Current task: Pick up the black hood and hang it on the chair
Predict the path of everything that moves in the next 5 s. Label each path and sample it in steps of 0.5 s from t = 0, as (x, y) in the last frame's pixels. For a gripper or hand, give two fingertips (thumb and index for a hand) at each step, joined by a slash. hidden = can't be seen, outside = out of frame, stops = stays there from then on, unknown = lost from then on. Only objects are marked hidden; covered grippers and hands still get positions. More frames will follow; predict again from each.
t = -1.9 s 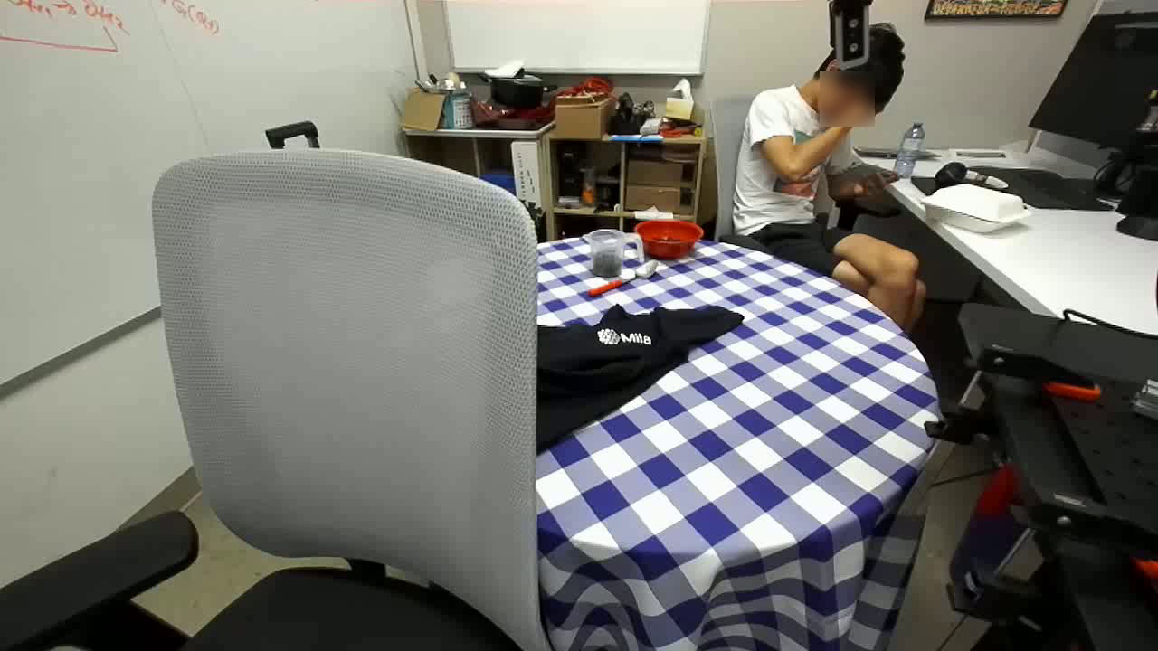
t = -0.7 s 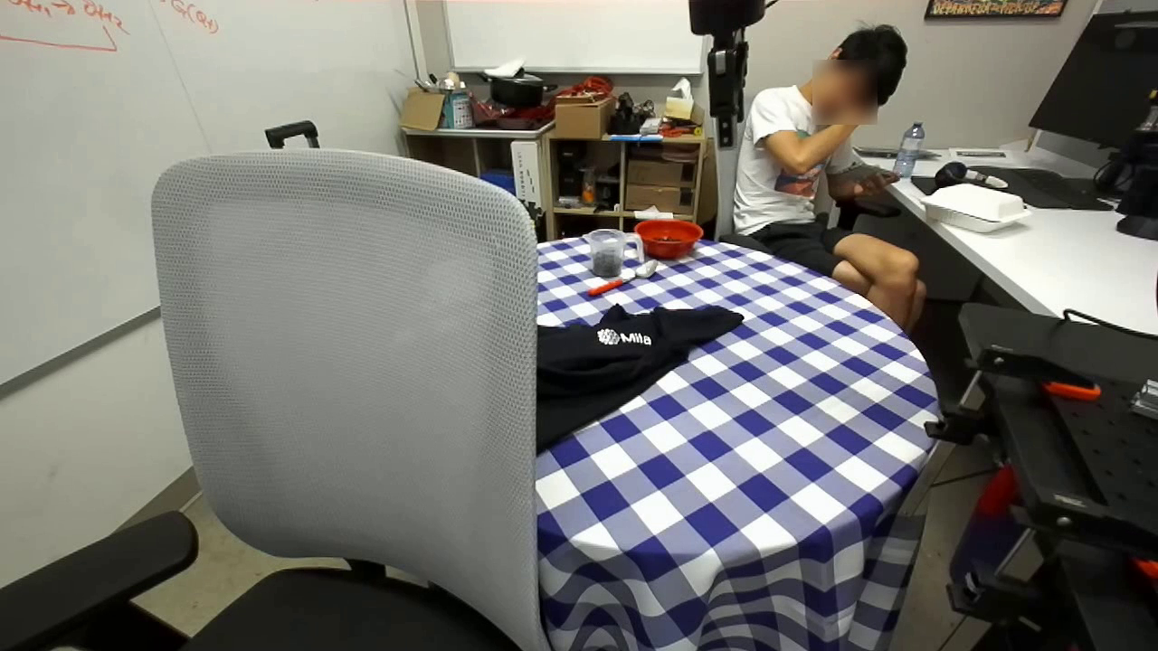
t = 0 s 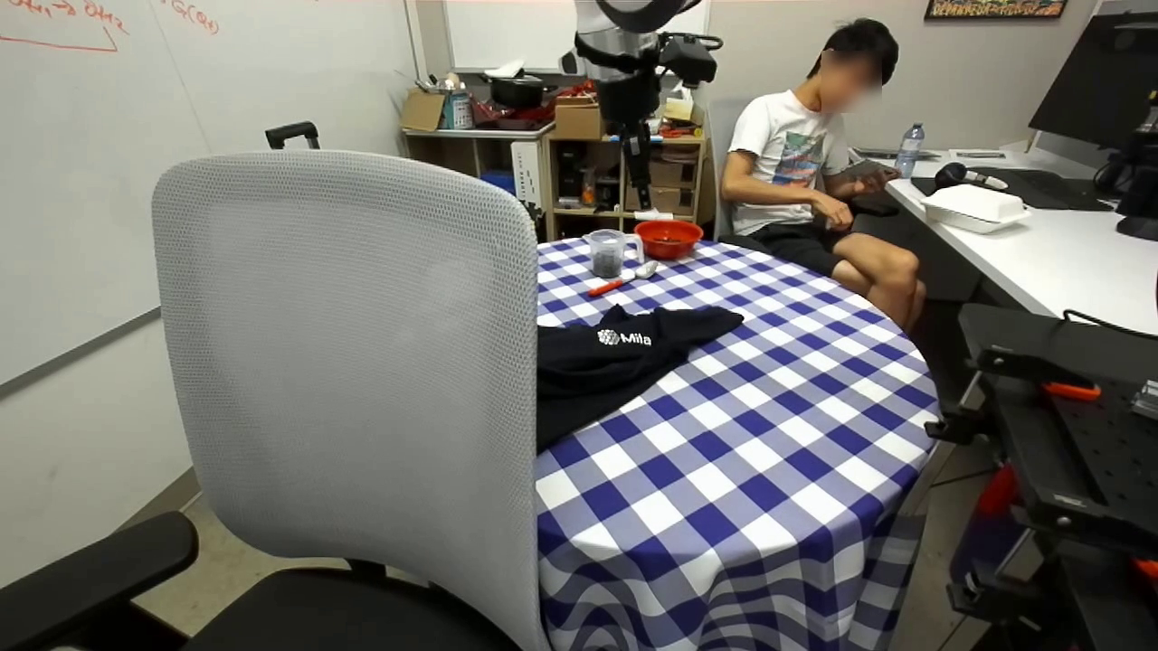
hand on the left: (845, 217)/(847, 230) (878, 228)/(889, 242) (906, 240)/(920, 256) (918, 248)/(927, 269) (918, 250)/(925, 278) stops
gripper: (645, 182)/(648, 208) (622, 215)/(628, 242) (625, 251)/(635, 277) (629, 271)/(642, 295) (626, 279)/(640, 303) (620, 288)/(637, 306) (626, 297)/(645, 313) stops

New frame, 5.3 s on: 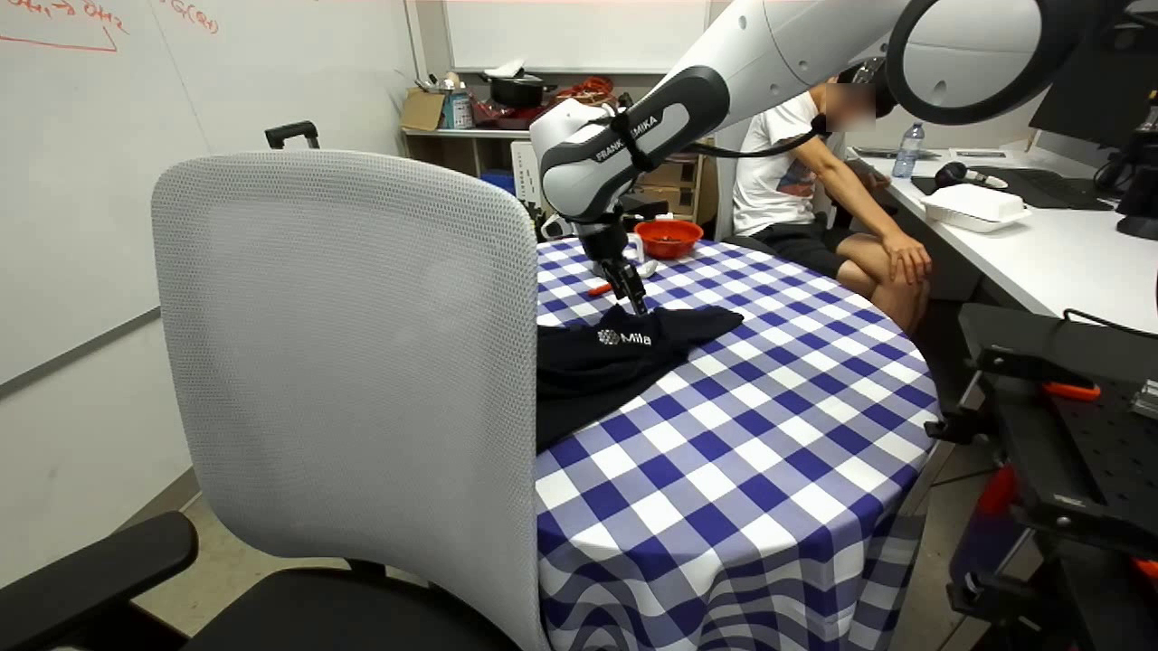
black hoodie: (572, 371) (572, 371) (572, 371) (571, 371) (570, 371) (563, 361) (550, 329) (544, 270) (532, 183) (485, 117) (401, 91)
gripper: (626, 297)/(645, 313) (620, 293)/(639, 312) (625, 298)/(639, 320) (626, 313)/(634, 327) (626, 321)/(627, 323) (620, 299)/(621, 300) (597, 239)/(597, 241) (584, 159)/(583, 161) (550, 26)/(548, 28) outside outside

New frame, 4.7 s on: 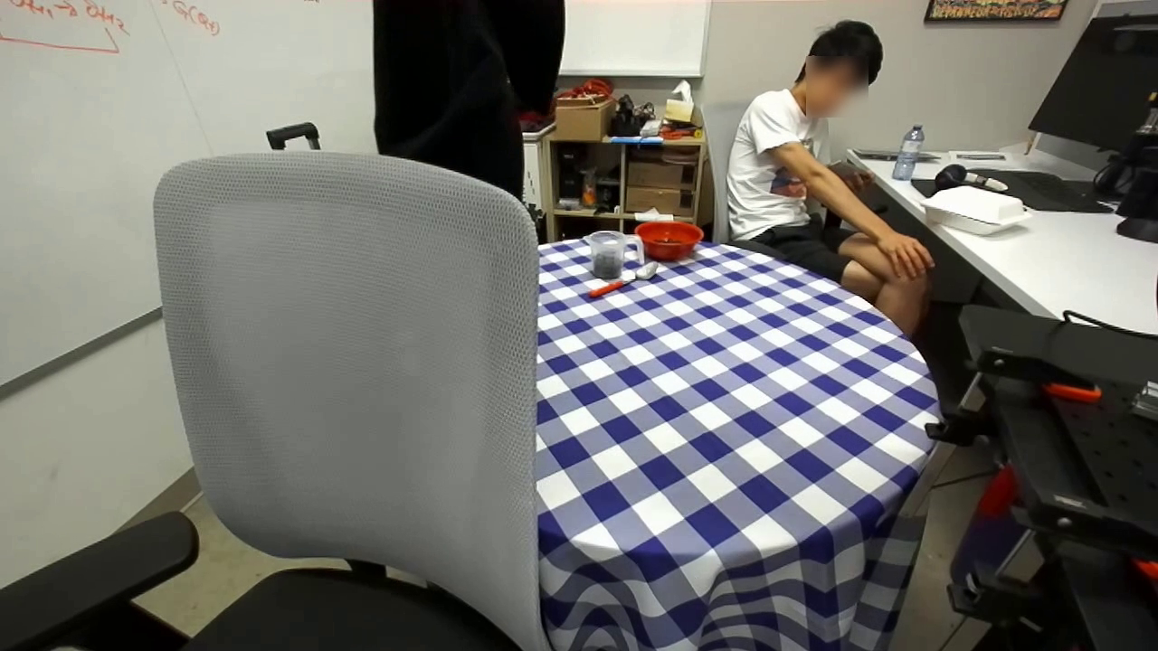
black hoodie: (465, 98) (368, 87) (420, 340) (391, 315) stops
hand on the left: (923, 250)/(928, 275) (916, 250)/(920, 275) (906, 251)/(910, 277) (900, 253)/(903, 280) (904, 251)/(909, 277) (910, 249)/(915, 274) stops
gripper: outside outside (83, 26)/(83, 64) (179, 125)/(226, 203) outside outside (549, 21)/(515, 39) (550, 18)/(515, 38) (553, 8)/(507, 37) (563, 57)/(506, 72) (582, 61)/(524, 78)

